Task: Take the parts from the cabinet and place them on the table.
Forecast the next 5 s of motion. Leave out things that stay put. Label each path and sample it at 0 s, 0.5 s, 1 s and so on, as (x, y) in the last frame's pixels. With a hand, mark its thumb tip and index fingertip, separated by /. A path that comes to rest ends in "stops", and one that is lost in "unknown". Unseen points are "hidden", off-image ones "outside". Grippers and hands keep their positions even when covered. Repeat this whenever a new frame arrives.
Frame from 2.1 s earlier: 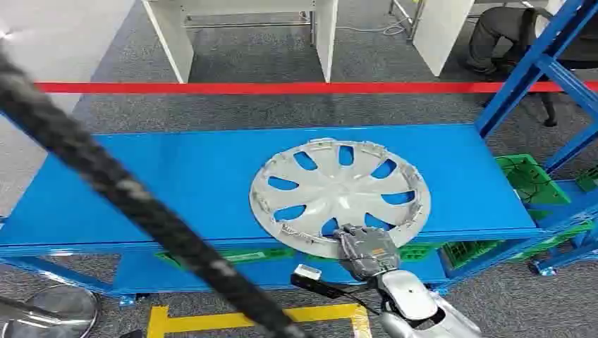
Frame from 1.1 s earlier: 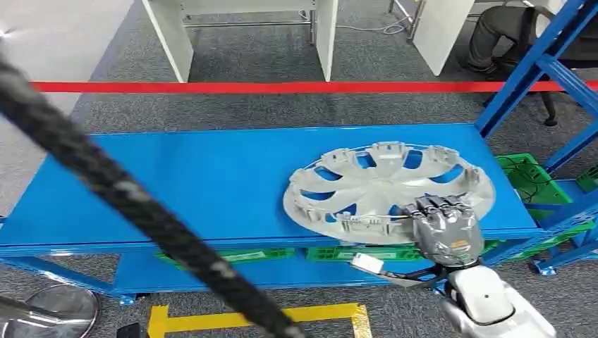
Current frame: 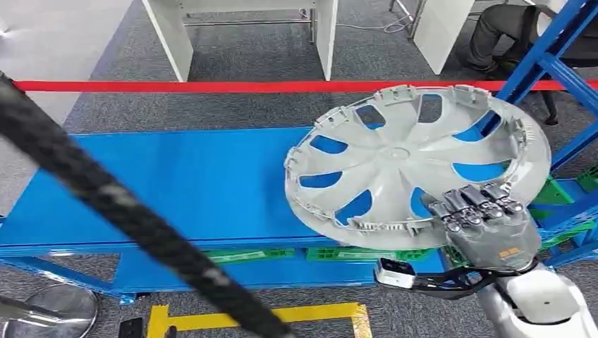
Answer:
gray plastic hubcap: (417, 167) (391, 171) (371, 179) (361, 191) (348, 197) (360, 204) (362, 206) (363, 209) (363, 211) (363, 213) (359, 213)
right robot hand: (421, 196)/(433, 205) (409, 198)/(430, 209) (399, 204)/(426, 215) (392, 215)/(418, 224) (387, 219)/(414, 229) (391, 226)/(414, 234) (392, 229)/(418, 238) (393, 230)/(419, 239) (393, 231)/(420, 240) (393, 232)/(417, 240) (390, 231)/(412, 239)

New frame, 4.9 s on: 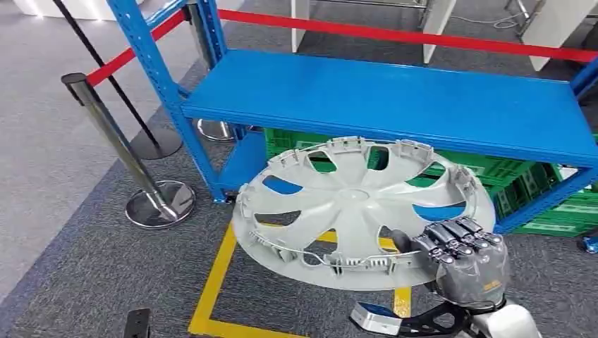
gray plastic hubcap: (363, 214) (341, 209) (328, 213) (321, 214) (321, 215) (325, 216) (329, 216) (334, 213) (331, 211) (334, 212) (336, 213)
right robot hand: (393, 232)/(415, 240) (376, 227)/(401, 236) (364, 232)/(388, 242) (360, 236)/(384, 248) (359, 237)/(383, 250) (361, 239)/(385, 253) (364, 239)/(389, 255) (368, 237)/(393, 253) (367, 237)/(391, 252) (369, 239)/(393, 256) (371, 240)/(395, 258)

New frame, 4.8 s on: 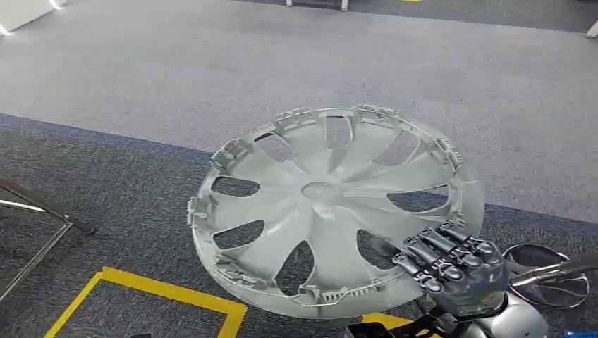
gray plastic hubcap: (336, 213) (336, 213) (336, 214) (336, 214) (336, 212) (336, 211) (335, 211) (328, 208) (322, 207) stops
right robot hand: (370, 240)/(394, 258) (371, 241)/(396, 259) (373, 242)/(399, 261) (374, 243)/(401, 262) (374, 241)/(402, 261) (374, 240)/(404, 260) (376, 239)/(408, 258) (370, 235)/(403, 252) (364, 232)/(395, 249) stops

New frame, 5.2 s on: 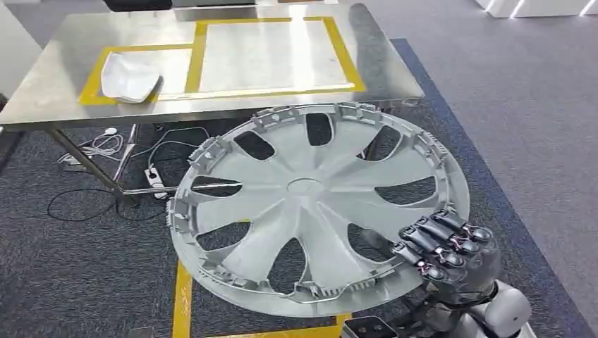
gray plastic hubcap: (319, 210) (317, 209) (314, 210) (311, 210) (309, 210) (290, 203) (268, 164) (273, 145) (286, 132) (292, 125) (275, 144)
right robot hand: (362, 232)/(393, 247) (360, 231)/(391, 247) (358, 232)/(388, 247) (356, 232)/(385, 247) (353, 231)/(383, 245) (341, 219)/(373, 229) (308, 172)/(331, 171) (298, 153)/(315, 138) (295, 143)/(307, 113) (287, 140)/(295, 99) (262, 166)/(265, 133)

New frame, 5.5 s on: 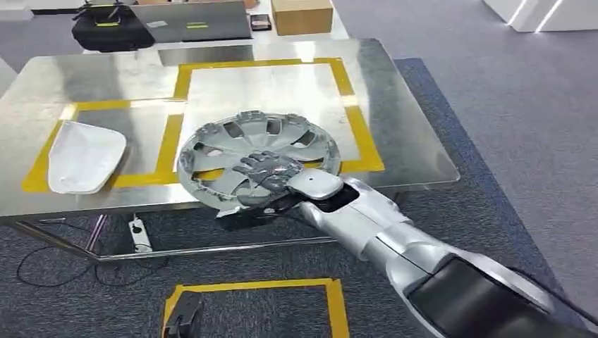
gray plastic hubcap: (259, 163) (259, 163) (259, 163) (267, 155) (268, 137) (271, 119) (287, 106) (306, 93) (351, 86) (406, 89) (476, 101)
right robot hand: (237, 191)/(235, 167) (219, 152)/(224, 112) (315, 160)/(319, 134) (407, 240)/(415, 220) (431, 299)/(443, 288) outside outside outside outside outside outside

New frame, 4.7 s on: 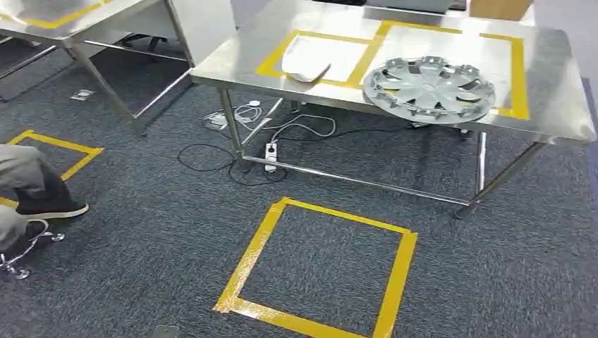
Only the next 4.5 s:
gray plastic hubcap: (428, 91) (502, 106) (572, 135) hidden hidden hidden hidden hidden hidden hidden
human hand on the left: outside outside (64, 151)/(53, 158) (113, 139)/(103, 145) (174, 120)/(165, 125) (212, 107)/(205, 110) (267, 102)/(261, 106) (327, 99)/(323, 103) (388, 96)/(384, 101) (454, 115)/(449, 120)

